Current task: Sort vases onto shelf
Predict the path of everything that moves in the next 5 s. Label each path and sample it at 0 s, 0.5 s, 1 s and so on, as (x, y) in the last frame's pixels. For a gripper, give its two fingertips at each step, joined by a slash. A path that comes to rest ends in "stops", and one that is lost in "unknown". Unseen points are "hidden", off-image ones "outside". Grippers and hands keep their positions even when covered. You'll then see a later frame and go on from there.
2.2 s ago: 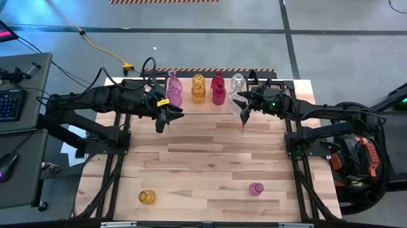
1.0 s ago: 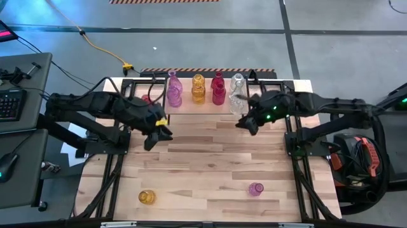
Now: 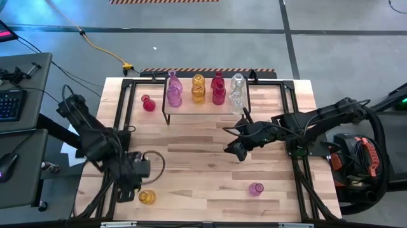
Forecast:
amber glass vase: (147, 197) (147, 197) (147, 197) (147, 197) (148, 201) (148, 202) (148, 201) (149, 201) (159, 187) (173, 163) (182, 146)
robot's left gripper: (141, 181)/(140, 187) (144, 186)/(144, 192) (140, 186)/(139, 192) (143, 190)/(143, 195) (144, 191)/(143, 197) (144, 194)/(143, 200) (144, 194)/(143, 200) (143, 195)/(143, 196) (151, 185)/(151, 185) (166, 157)/(166, 158) (176, 139)/(176, 139)
robot's right gripper: (224, 151)/(227, 146) (224, 150)/(227, 146) (226, 155)/(229, 150) (226, 154)/(229, 149) (226, 154)/(229, 149) (226, 154)/(229, 149) (226, 154)/(229, 149) (226, 153)/(229, 148) (226, 153)/(229, 148) (226, 152)/(228, 145) (219, 138)/(221, 128)

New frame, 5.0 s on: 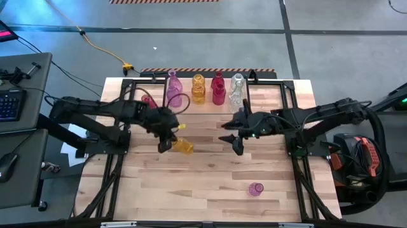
amber glass vase: (182, 146) (190, 133) (198, 128) (204, 127) (207, 126) (209, 127) (208, 128) (208, 128) (207, 127) (206, 125) (205, 123)
robot's left gripper: (176, 139)/(176, 139) (185, 126)/(185, 127) (191, 121)/(191, 121) (198, 120)/(198, 120) (200, 119)/(200, 119) (202, 121)/(202, 121) (201, 121)/(202, 121) (201, 121)/(201, 122) (201, 120)/(201, 121) (198, 119)/(199, 120) (197, 118)/(197, 119)
robot's right gripper: (219, 138)/(221, 128) (205, 129)/(206, 118) (197, 129)/(199, 118) (197, 129)/(198, 117) (198, 127)/(200, 117) (200, 128)/(201, 120) (201, 125)/(201, 121) (200, 125)/(201, 120) (197, 125)/(199, 118) (195, 125)/(197, 117) (194, 123)/(196, 115)

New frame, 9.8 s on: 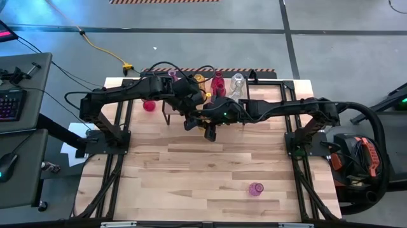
amber glass vase: (205, 120) (207, 121) (205, 118) (201, 113) (198, 111) (196, 111) (198, 108) (198, 113) (194, 137) (189, 156) (183, 174)
robot's left gripper: (198, 118)/(200, 123) (196, 118)/(197, 120) (193, 115)/(193, 117) (177, 104)/(177, 106) (164, 101)/(165, 103) (159, 102)/(159, 104) (158, 102)/(159, 104) (158, 102)/(159, 104) (158, 102)/(159, 104) (157, 103)/(157, 106) (155, 121)/(155, 123)
robot's right gripper: (196, 122)/(198, 116) (200, 122)/(201, 117) (198, 122)/(200, 116) (195, 112)/(197, 106) (193, 105)/(196, 100) (189, 107)/(193, 102) (190, 103)/(195, 98) (191, 101)/(195, 97) (192, 101)/(196, 97) (190, 104)/(194, 99) (190, 108)/(193, 103)

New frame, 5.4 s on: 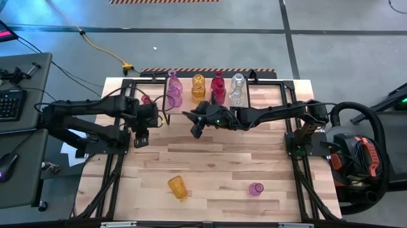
robot's left gripper: (148, 135)/(148, 137) (152, 141)/(151, 143) (162, 152)/(161, 154) (167, 168)/(166, 170) (166, 173)/(166, 176) (169, 173)/(169, 175) (167, 177)/(167, 179) (168, 177)/(168, 180) (168, 177)/(168, 179) (165, 181)/(165, 183) (163, 181)/(163, 183)
robot's right gripper: (187, 116)/(190, 111) (191, 151)/(194, 147) (195, 180)/(197, 176) (198, 193)/(200, 188) (192, 197)/(193, 192) (189, 205)/(189, 199) (185, 213)/(184, 207) (184, 210)/(184, 205) (183, 203)/(184, 197) (184, 201)/(184, 196) (185, 208)/(186, 203)

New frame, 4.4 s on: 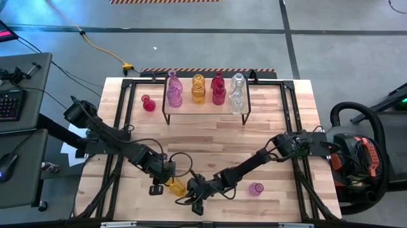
robot's left gripper: (166, 180)/(166, 182) (163, 181)/(163, 183) (164, 181)/(163, 183) (164, 181)/(163, 183) (164, 182)/(164, 184) (165, 182)/(164, 184) (168, 185)/(168, 187) (168, 185)/(168, 187) (172, 191)/(172, 193) (176, 196)/(176, 198) (179, 193)/(179, 195)
robot's right gripper: (184, 201)/(185, 196) (185, 207)/(185, 202) (186, 195)/(187, 190) (187, 197)/(187, 192) (184, 198)/(185, 192) (184, 200)/(184, 194) (184, 200)/(184, 194) (185, 202)/(185, 196) (185, 196)/(187, 190) (186, 194)/(188, 189) (185, 192)/(187, 187)

